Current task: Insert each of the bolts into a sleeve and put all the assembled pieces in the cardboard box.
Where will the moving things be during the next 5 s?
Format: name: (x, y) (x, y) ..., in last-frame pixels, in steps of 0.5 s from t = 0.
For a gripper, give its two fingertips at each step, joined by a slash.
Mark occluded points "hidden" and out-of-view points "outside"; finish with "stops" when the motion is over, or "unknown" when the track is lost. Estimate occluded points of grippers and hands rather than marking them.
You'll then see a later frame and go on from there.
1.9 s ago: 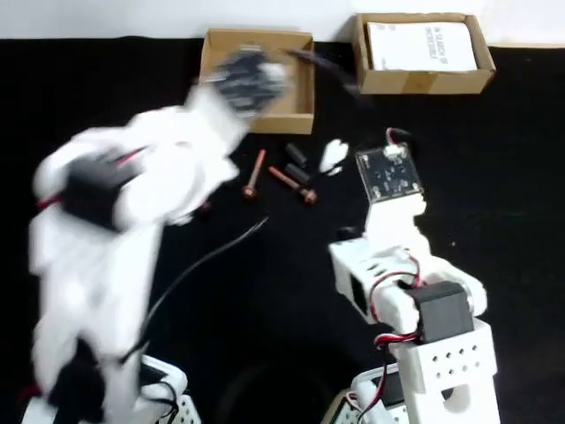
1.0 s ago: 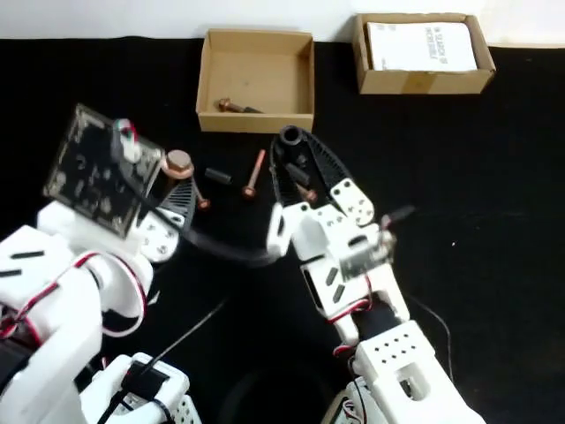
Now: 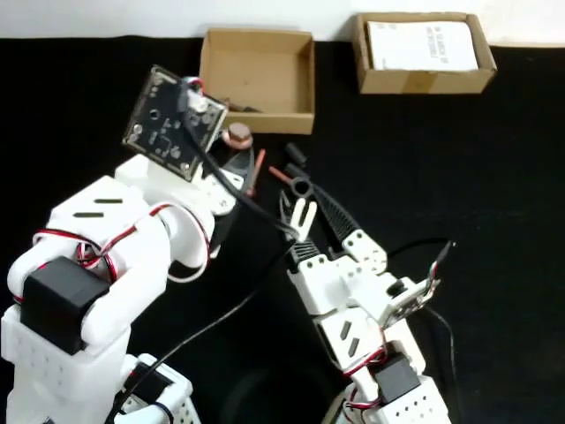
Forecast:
copper bolt: (236, 144) (275, 140) (289, 145) (293, 157) (282, 182) (274, 208) (308, 190) (316, 82) (311, 69) (306, 56) (305, 75)
black sleeve: (300, 191) (279, 208) hidden hidden hidden hidden (308, 195) (316, 90) (311, 77) (306, 64) (304, 82)
left gripper: (225, 145)/(248, 150) (264, 141)/(286, 148) (278, 146)/(299, 153) (281, 158)/(302, 166) (268, 179)/(294, 193) (250, 200)/(289, 222) (192, 148)/(226, 159) (58, 165)/(79, 172) (74, 197)/(92, 201) (90, 228)/(105, 230) (93, 234)/(108, 236)
right gripper: (283, 193)/(312, 185) (263, 211)/(290, 202) (263, 212)/(290, 203) (263, 212)/(290, 204) (263, 212)/(290, 206) (263, 213)/(290, 208) (293, 198)/(320, 193) (300, 90)/(328, 87) (297, 77)/(323, 75) (294, 64)/(317, 63) (293, 81)/(314, 80)

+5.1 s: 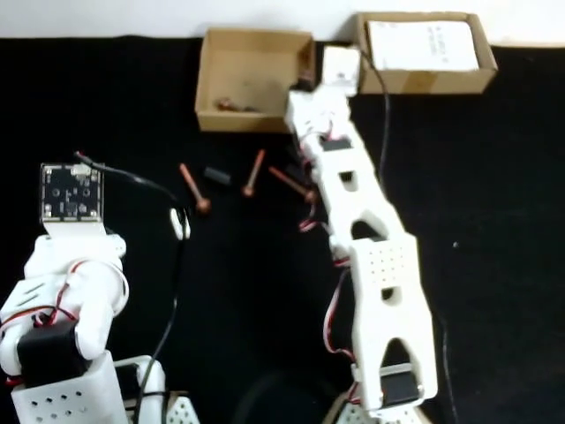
copper bolt: (305, 80) (300, 89) hidden hidden hidden (301, 95) stops
black sleeve: (304, 87) hidden hidden hidden hidden (300, 106) (300, 106) (300, 106) (300, 106) (300, 106) hidden
copper bolt: (294, 185) (294, 185) (294, 185) (294, 185) (294, 185) (294, 185) (294, 185) (294, 185) (294, 185) (283, 193) (277, 197)
left gripper: (93, 234)/(108, 236) (93, 234)/(108, 236) (95, 232)/(114, 235) (96, 232)/(116, 235) (94, 234)/(113, 236) (92, 236)/(109, 237) (97, 240)/(113, 241) (107, 246)/(122, 247) (116, 251)/(131, 252) (122, 253)/(137, 253) (124, 253)/(139, 253)
right gripper: (293, 87)/(313, 85) (284, 87)/(311, 87) (292, 87)/(318, 85) (310, 107)/(336, 103) (343, 156)/(369, 152) (375, 206)/(403, 202) (366, 215)/(394, 209) (329, 197)/(356, 187) (292, 179)/(317, 166) (287, 182)/(312, 168) (296, 181)/(319, 168)

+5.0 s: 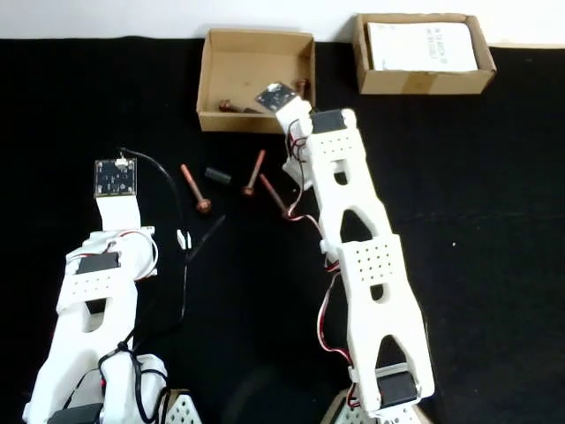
left gripper: (124, 253)/(139, 253) (124, 253)/(139, 253) (124, 253)/(139, 253) (124, 253)/(139, 253) (124, 253)/(139, 253) (124, 253)/(139, 253) (128, 241)/(144, 242) (140, 208)/(161, 208) (195, 179)/(215, 190) (258, 155)/(273, 179) (263, 161)/(269, 189)
right gripper: (296, 180)/(319, 168) (298, 190)/(320, 177) (301, 199)/(323, 186) (300, 205)/(319, 194) (298, 207)/(315, 196) (302, 206)/(318, 196) (321, 215)/(337, 206) (353, 248)/(371, 240) (366, 258)/(385, 253) (375, 259)/(395, 257) (399, 258)/(419, 261)

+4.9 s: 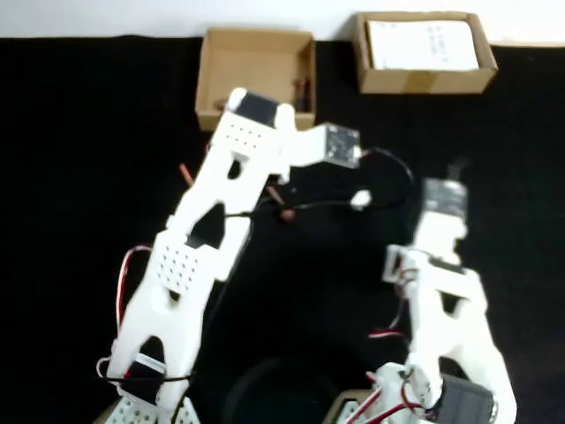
copper bolt: (277, 197) (277, 197) (277, 197) (276, 198) (277, 196) (271, 187) (241, 183) (180, 191) (128, 204) (141, 153) (236, 135)
black sleeve: hidden hidden hidden hidden hidden hidden hidden hidden (359, 197) (302, 214) (291, 212)
left gripper: (262, 159)/(269, 186) (271, 177)/(269, 203) (272, 178)/(268, 205) (270, 180)/(265, 205) (275, 186)/(269, 202) (273, 181)/(269, 192) (241, 178)/(244, 188) (174, 189)/(188, 196) (116, 201)/(142, 207) (130, 151)/(158, 151) (225, 134)/(250, 138)
right gripper: (397, 257)/(417, 260) (413, 262)/(431, 270) (417, 263)/(434, 272) (417, 263)/(434, 272) (417, 263)/(434, 272) (417, 263)/(434, 272) (406, 250)/(426, 257) (379, 218)/(405, 220) (342, 201)/(373, 198) (284, 216)/(314, 212) (274, 215)/(303, 211)

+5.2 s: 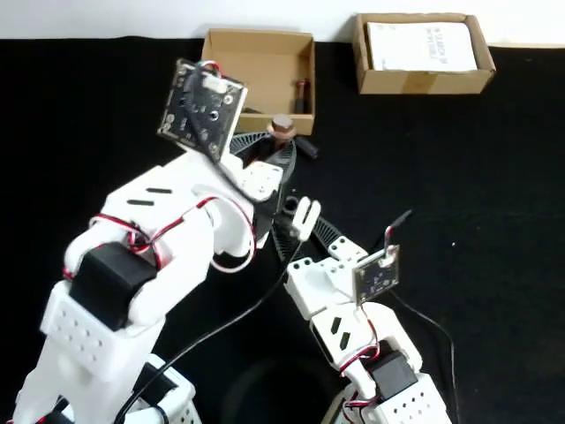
copper bolt: (280, 136) (286, 146) (265, 157) (254, 157) (276, 156) (282, 158) (278, 163) (278, 172) (276, 181) (278, 205) (272, 220)
black sleeve: (290, 211) hidden hidden (271, 224) hidden hidden hidden hidden hidden (273, 223) (272, 225)
left gripper: (268, 135)/(292, 142) (275, 145)/(298, 152) (253, 156)/(276, 163) (244, 155)/(267, 162) (265, 155)/(287, 162) (271, 156)/(293, 164) (267, 161)/(290, 169) (267, 169)/(290, 178) (265, 178)/(288, 187) (266, 197)/(306, 213) (260, 196)/(303, 216)
right gripper: (274, 215)/(303, 210) (256, 225)/(282, 219) stops

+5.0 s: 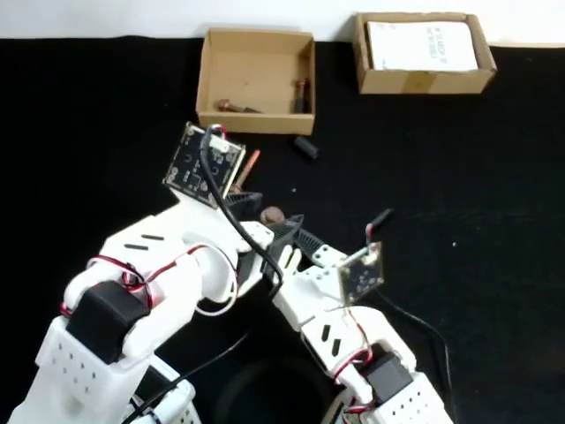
copper bolt: (272, 220) (303, 206) (324, 149) (304, 63) (292, 42) (305, 37) (301, 58) (297, 78) (268, 95) (261, 98) (261, 98)
black sleeve: (272, 225) (302, 211) (323, 155) (302, 70) (291, 48) (305, 43) (301, 63) (297, 83) (271, 103) (267, 106) (267, 106)
left gripper: (260, 196)/(303, 216) (187, 147)/(226, 150) (119, 205)/(139, 206) (124, 211)/(143, 210) (124, 216)/(142, 215) (130, 246)/(147, 241) (133, 250)/(151, 246) (137, 254)/(155, 250) (138, 255)/(157, 251) (138, 255)/(156, 251) (130, 256)/(148, 251)
right gripper: (256, 227)/(284, 223) (282, 211)/(314, 208) (305, 155)/(335, 152) (289, 70)/(314, 68) (279, 50)/(304, 49) (292, 46)/(316, 43) (289, 66)/(312, 64) (285, 87)/(307, 84) (289, 87)/(319, 85) (303, 86)/(332, 82) (305, 102)/(335, 98)

